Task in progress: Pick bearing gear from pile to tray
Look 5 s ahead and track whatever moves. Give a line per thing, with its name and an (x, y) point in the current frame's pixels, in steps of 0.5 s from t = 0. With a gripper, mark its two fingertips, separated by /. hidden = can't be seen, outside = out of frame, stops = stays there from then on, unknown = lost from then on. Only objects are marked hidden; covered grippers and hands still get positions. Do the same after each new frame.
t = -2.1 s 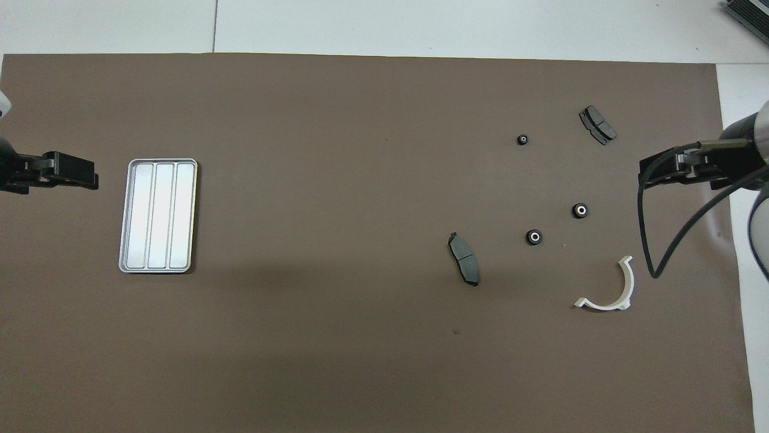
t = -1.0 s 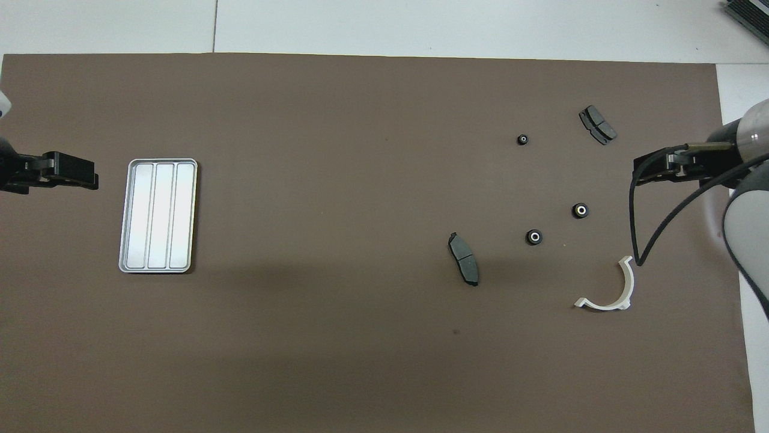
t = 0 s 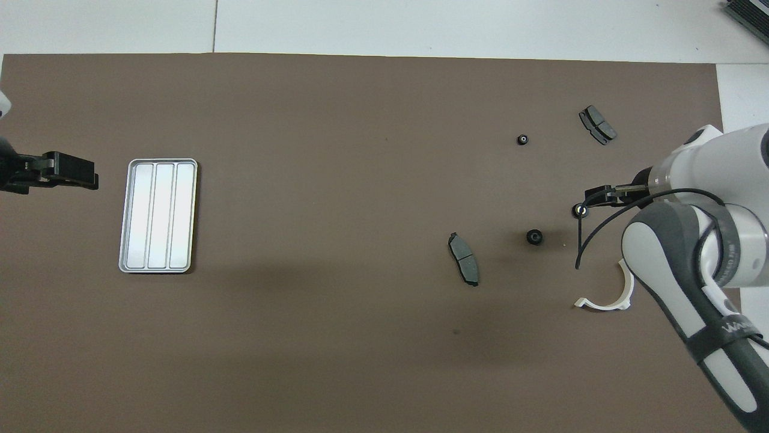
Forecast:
black bearing gear: (579, 210) (579, 210) (579, 210) (579, 210) (579, 210) hidden hidden hidden hidden hidden (375, 235)
robot's left gripper: (89, 180)/(22, 184) (89, 180)/(22, 184) (89, 180)/(22, 184) (89, 180)/(22, 184) (89, 180)/(22, 184) (89, 180)/(22, 184) (89, 180)/(22, 184) (89, 180)/(22, 184) (89, 180)/(22, 184) (89, 180)/(22, 184) (106, 187)/(43, 191)
robot's right gripper: (632, 201)/(587, 203) (614, 201)/(572, 202) (604, 207)/(566, 208) (597, 209)/(568, 210) (587, 207)/(572, 208) (569, 202)/(553, 202) (491, 210)/(475, 208) (427, 214)/(411, 210) (381, 225)/(366, 221) (396, 234)/(362, 224) (461, 217)/(419, 207)

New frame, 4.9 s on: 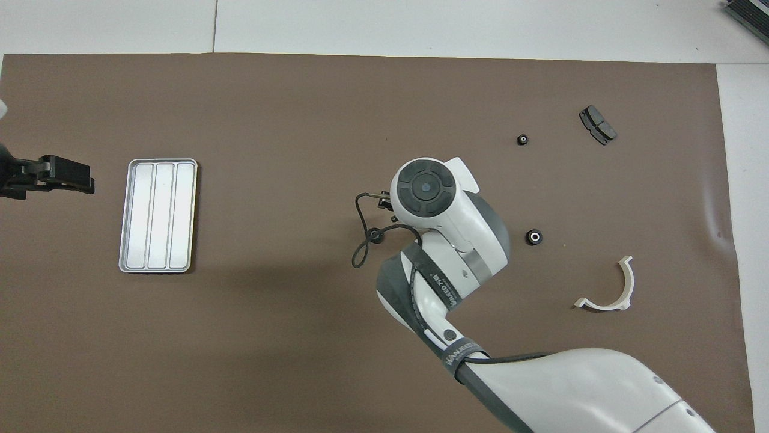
black bearing gear: (375, 235) (375, 235) (375, 235) (375, 235) (375, 235) (375, 235) hidden hidden hidden hidden (298, 185)
robot's left gripper: (86, 184)/(20, 190) (210, 176)/(155, 182) (309, 191)/(264, 200) (368, 221)/(325, 227) (381, 228)/(339, 233) (383, 225)/(342, 229) (390, 231)/(354, 233) (383, 233)/(359, 235) (378, 234)/(363, 235) (367, 223)/(352, 225) (278, 173)/(261, 176)
robot's right gripper: (439, 217)/(397, 207) (506, 222)/(462, 215) (539, 228)/(496, 223) (555, 232)/(513, 227) (552, 236)/(518, 233) (553, 239)/(525, 235) (543, 240)/(526, 237) (540, 236)/(525, 234) (535, 217)/(520, 215) (504, 212)/(489, 209) (448, 215)/(433, 211)

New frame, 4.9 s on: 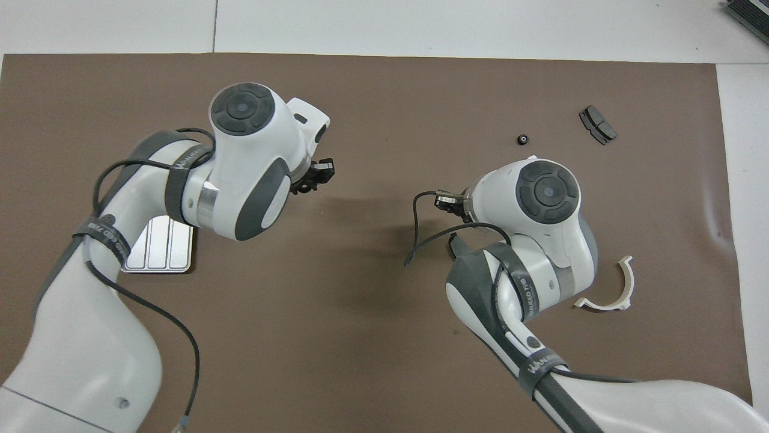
black bearing gear: (306, 186) (233, 171) (191, 190) (166, 198) (166, 198) hidden hidden (166, 198) stops
robot's left gripper: (292, 177)/(276, 180) (192, 173)/(175, 173) (165, 193)/(149, 191) (166, 198)/(150, 195) (166, 193)/(136, 187) (226, 192)/(197, 191) (322, 210)/(278, 216) (385, 225)/(343, 234) (394, 224)/(356, 231) (396, 229)/(362, 235) (392, 234)/(367, 238)
robot's right gripper: (456, 213)/(441, 209) (405, 228)/(390, 223) (387, 243)/(373, 238) (396, 245)/(370, 236) (447, 211)/(406, 198) (508, 171)/(467, 163) (538, 147)/(501, 141) (542, 141)/(513, 135) (535, 143)/(511, 138) (531, 142)/(513, 137) (533, 140)/(518, 135)

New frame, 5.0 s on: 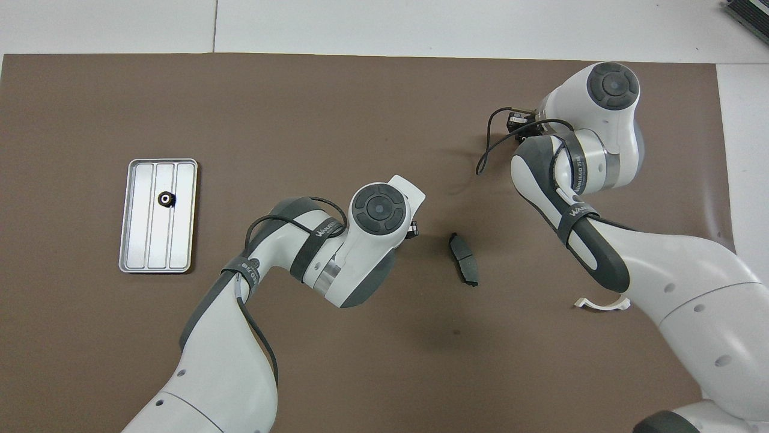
black bearing gear: hidden hidden hidden hidden hidden (214, 198) (142, 212) (146, 228) (154, 237) hidden hidden
robot's left gripper: (392, 234)/(367, 238) (388, 236)/(370, 238) (387, 237)/(372, 239) (380, 230)/(365, 233) (307, 189)/(290, 192) (188, 186)/(170, 185) (145, 214)/(129, 210) (154, 230)/(134, 225) (160, 223)/(131, 216) (239, 222)/(207, 221) (325, 222)/(294, 227)
robot's right gripper: (533, 140)/(518, 135) (530, 139)/(520, 137) (524, 138)/(514, 136) (528, 145)/(517, 143) (511, 171)/(499, 168) (438, 204)/(427, 201) (386, 227)/(375, 224) (376, 235)/(357, 229) (414, 214)/(374, 201) (505, 193)/(459, 180) (645, 178)/(588, 170)

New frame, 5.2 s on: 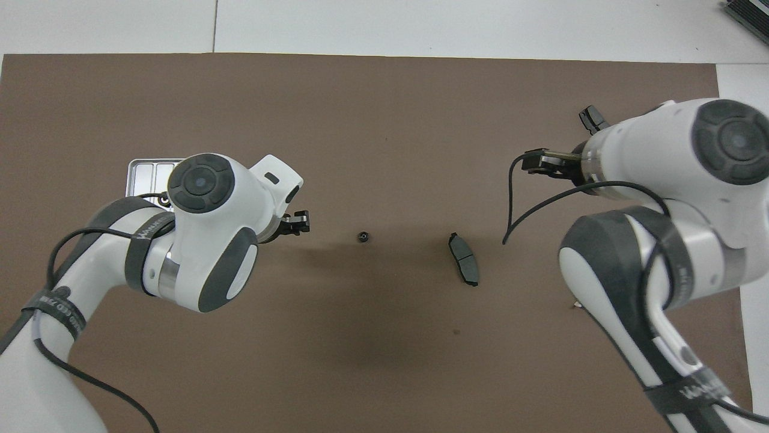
small black bearing gear: (363, 237) hidden hidden hidden hidden hidden hidden (285, 195) (198, 202) (154, 218) (175, 232)
robot's left gripper: (345, 217)/(315, 223) (380, 226)/(352, 232) (375, 223)/(348, 228) (371, 227)/(347, 231) (369, 230)/(353, 233) (367, 230)/(357, 232) (352, 215)/(342, 218) (257, 182)/(245, 184) (170, 197)/(158, 196) (160, 221)/(149, 219) (173, 219)/(146, 216)
robot's right gripper: (686, 177)/(624, 171) (708, 180)/(644, 175) (700, 199)/(636, 195) (701, 205)/(637, 201) (700, 205)/(635, 201) stops

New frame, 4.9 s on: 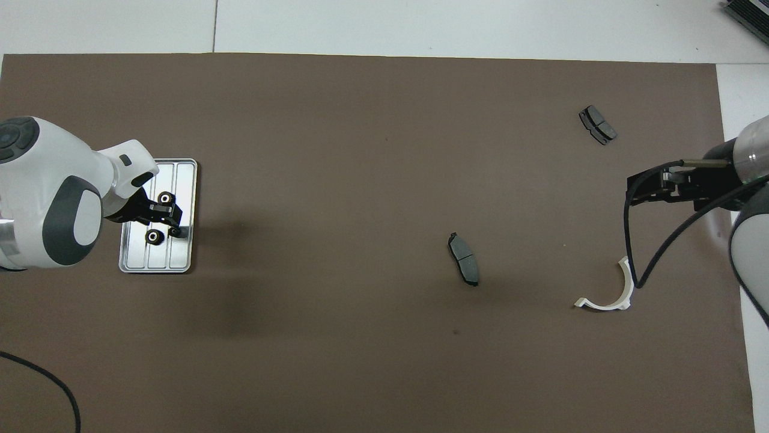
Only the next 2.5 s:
robot's left gripper: (172, 221)/(148, 219) (161, 192)/(122, 189) (139, 166)/(85, 161) (114, 161)/(55, 156) (99, 158)/(37, 153) (96, 170)/(33, 165)

